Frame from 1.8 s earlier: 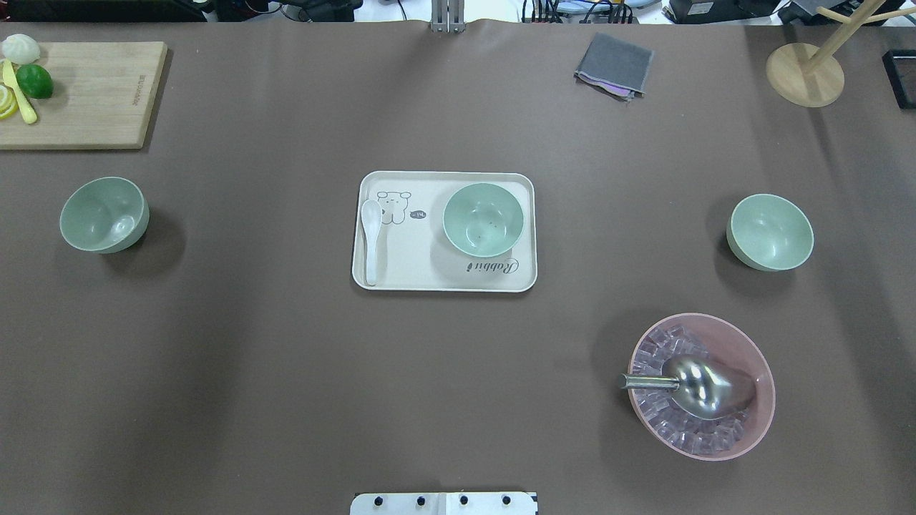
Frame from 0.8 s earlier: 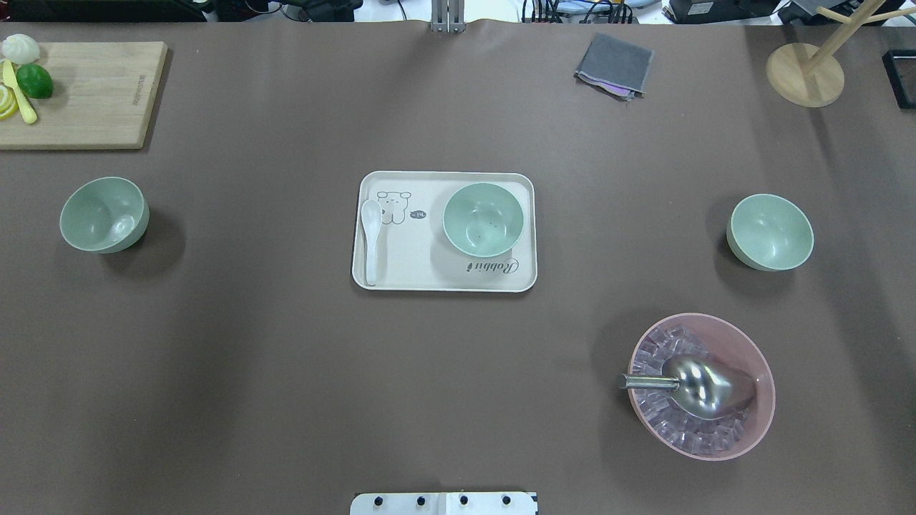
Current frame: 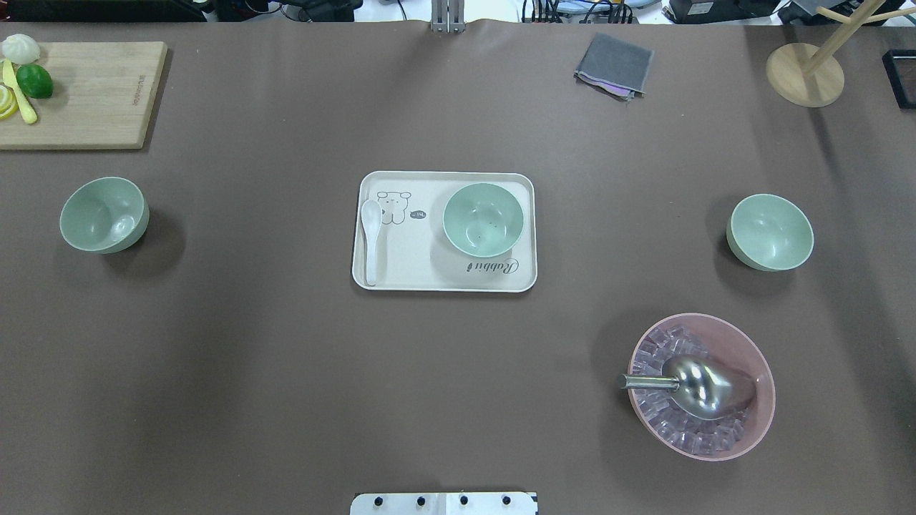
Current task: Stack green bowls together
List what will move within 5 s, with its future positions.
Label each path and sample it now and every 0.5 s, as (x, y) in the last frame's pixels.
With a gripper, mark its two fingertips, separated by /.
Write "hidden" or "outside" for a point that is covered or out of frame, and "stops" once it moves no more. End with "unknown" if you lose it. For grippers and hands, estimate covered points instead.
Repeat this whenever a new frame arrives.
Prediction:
light green bowl: (105, 215) (105, 215) (105, 215) (105, 215) (105, 215) (105, 215) (105, 215) (105, 215) (105, 215) (107, 215) (131, 206)
robot's left gripper: outside outside outside outside outside/(48, 194) (21, 197)/(70, 203) (35, 200)/(80, 207) (40, 201)/(85, 208) (52, 205)/(87, 211) (75, 207)/(79, 207) (95, 207)/(97, 207)
robot's right gripper: outside outside outside (898, 210)/outside (892, 207)/outside stops

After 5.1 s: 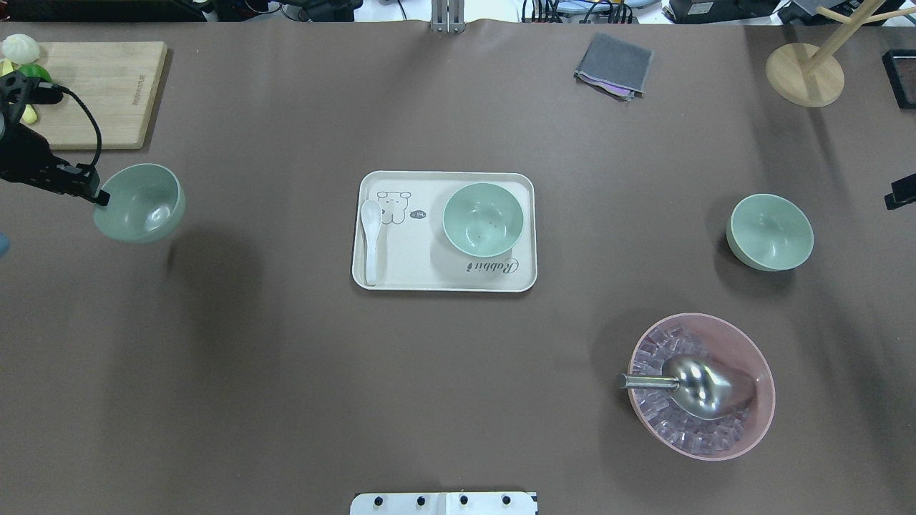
light green bowl: (139, 203) (234, 202) (331, 203) (425, 202) (481, 201) (490, 206) (486, 206) (484, 206) (486, 211) stops
robot's left gripper: (104, 201)/(106, 201) (179, 201)/(180, 200) (297, 212)/(299, 211) (389, 216)/(391, 215) (441, 213)/(443, 213) (449, 217)/(451, 216) (444, 217)/(446, 216) (444, 217)/(446, 217) (447, 222)/(449, 221) stops

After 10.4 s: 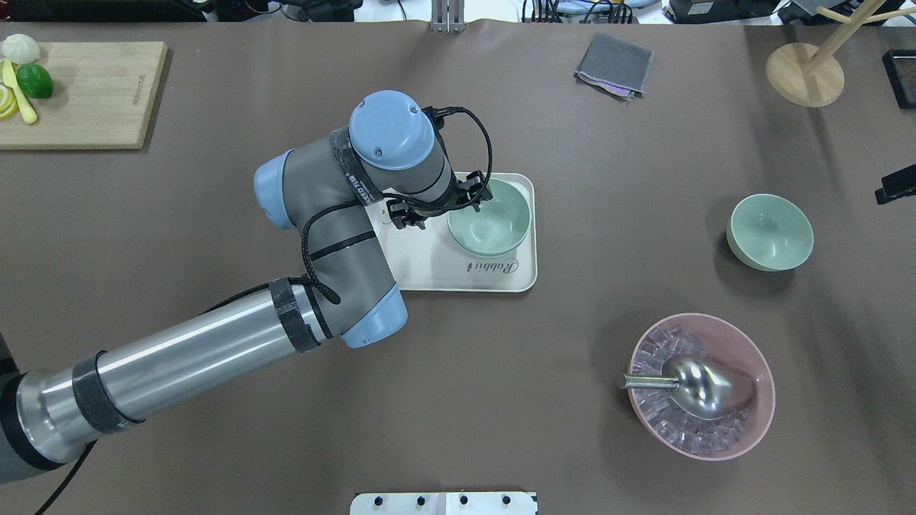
light green bowl: (770, 232) (770, 232) (770, 232) (770, 232) (770, 232) (770, 232) (770, 232) (770, 232) (770, 232) (759, 229) (729, 208)
robot's left gripper: (426, 220)/(475, 204) (398, 230)/(450, 216) (286, 235)/(340, 231) (111, 199)/(162, 212) (17, 194)/(65, 211) (13, 194)/(62, 211) (13, 194)/(62, 211) (13, 195)/(62, 212) (13, 195)/(61, 211) outside/(44, 199) outside
robot's right gripper: (879, 197)/outside (877, 200)/outside (859, 206)/outside (821, 206)/(877, 204) (795, 216)/(848, 216) (794, 224)/(845, 224) (796, 228)/(837, 229) (790, 229)/(824, 229) (792, 230)/(815, 230) (796, 227)/(798, 227) (774, 213)/(776, 213)

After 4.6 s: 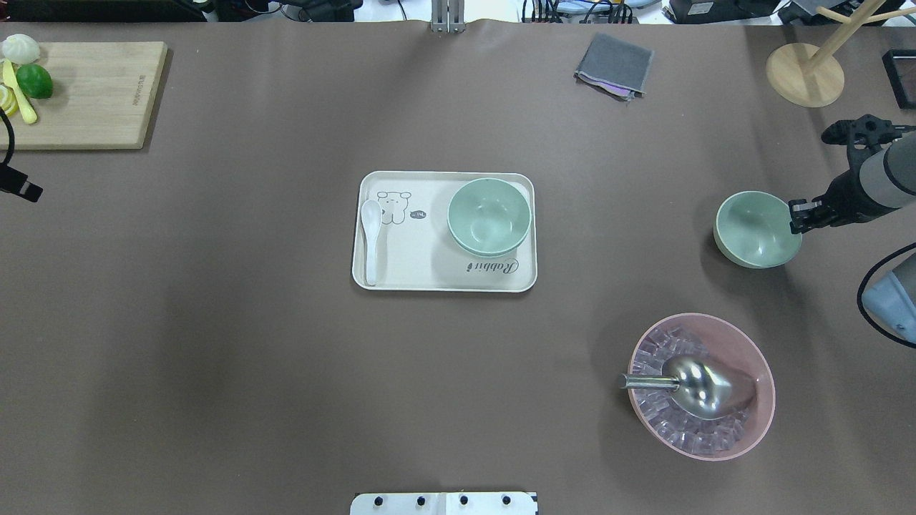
light green bowl: (757, 229) (722, 202) (683, 175) (619, 136) (566, 133) (516, 148) (496, 179) (482, 204) (486, 208) stops
robot's left gripper: outside/(33, 194) outside outside outside stops
robot's right gripper: (792, 226)/(795, 226) (768, 210)/(771, 210) (721, 178)/(723, 178) (657, 145)/(659, 146) (591, 149)/(593, 150) (543, 174)/(545, 175) (523, 203)/(525, 204) (520, 218)/(522, 219) (524, 222)/(526, 223) stops

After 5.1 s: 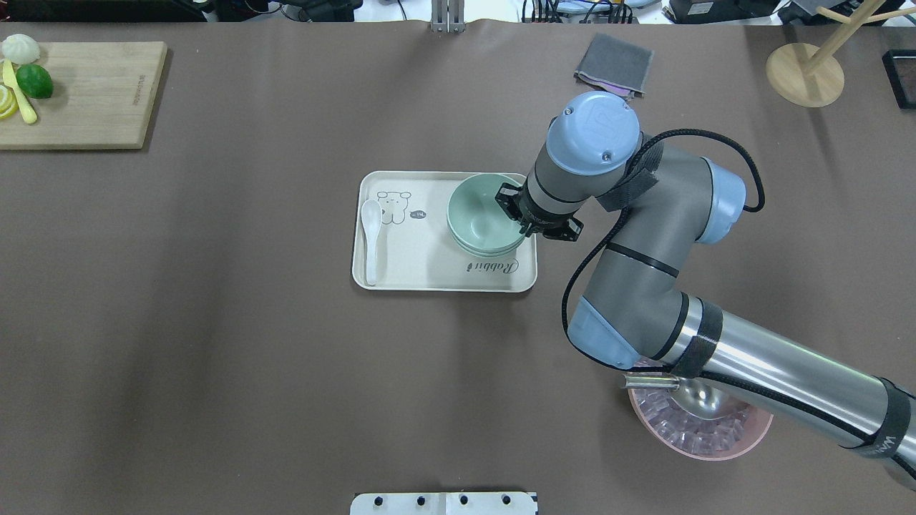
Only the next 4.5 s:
robot's right gripper: (526, 226)/(529, 227) (526, 227)/(528, 228) (526, 227)/(528, 228) (525, 228)/(528, 229) (525, 223)/(531, 226) (508, 205)/(554, 223) (543, 172)/(597, 190) (684, 142)/(740, 151) (864, 170)/outside outside

